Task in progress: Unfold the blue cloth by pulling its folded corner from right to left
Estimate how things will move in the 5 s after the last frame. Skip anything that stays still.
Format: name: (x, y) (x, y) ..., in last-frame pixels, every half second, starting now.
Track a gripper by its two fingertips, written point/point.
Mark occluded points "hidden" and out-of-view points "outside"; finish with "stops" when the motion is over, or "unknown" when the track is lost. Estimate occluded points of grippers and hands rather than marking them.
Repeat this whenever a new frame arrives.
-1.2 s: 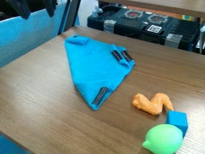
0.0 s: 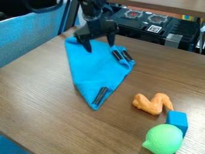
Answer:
blue cloth: (96, 69) (96, 69) (96, 69) (96, 69) (97, 69) (97, 69) (98, 70) (92, 66) (83, 67) (74, 71) (65, 75)
black robot gripper: (90, 52)/(111, 46) (104, 59)/(124, 54) (112, 61)/(129, 58) (119, 61)/(127, 59) (107, 59)/(113, 58) (91, 58)/(97, 56) (75, 56)/(80, 55) (48, 57)/(54, 56) (30, 59)/(34, 58) (15, 61)/(18, 60) (0, 63)/(1, 61)

